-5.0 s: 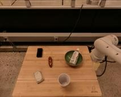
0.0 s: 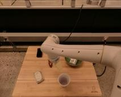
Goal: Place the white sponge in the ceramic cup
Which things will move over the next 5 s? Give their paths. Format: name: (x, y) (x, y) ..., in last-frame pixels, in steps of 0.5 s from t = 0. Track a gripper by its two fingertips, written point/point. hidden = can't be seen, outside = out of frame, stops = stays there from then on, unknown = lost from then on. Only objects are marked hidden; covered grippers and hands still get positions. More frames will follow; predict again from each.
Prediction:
robot's right gripper: (60, 70)/(51, 60) (55, 71)/(45, 62) (53, 72)/(42, 65) (50, 73)/(37, 67) (47, 72)/(35, 67) (46, 72)/(33, 68) (45, 72)/(31, 69) (45, 72)/(31, 71) (46, 74)/(33, 74) (47, 76)/(33, 77) (47, 78)/(33, 80)

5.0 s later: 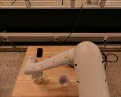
white sponge: (39, 77) (40, 76) (41, 76) (42, 75) (44, 75) (45, 74) (46, 73) (47, 73) (48, 72) (49, 72) (51, 71)
robot's right gripper: (47, 78)/(33, 80) (46, 79)/(33, 81) (44, 80)/(36, 81) (41, 80)/(40, 80) (41, 79)/(40, 79) (42, 78)/(41, 79) (42, 78)/(41, 78) (43, 77)/(42, 77) (45, 76)/(44, 76) (49, 74)/(48, 74) (52, 73)/(51, 73)

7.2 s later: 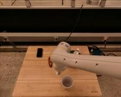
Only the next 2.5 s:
white sponge: (59, 71) (62, 76) (64, 80) (66, 82) (67, 83) (67, 83)
robot's right gripper: (61, 72)/(59, 72) (63, 78)/(62, 78) (68, 82)/(61, 81) (77, 85)/(61, 80) (79, 85)/(61, 80) (79, 83)/(61, 78)

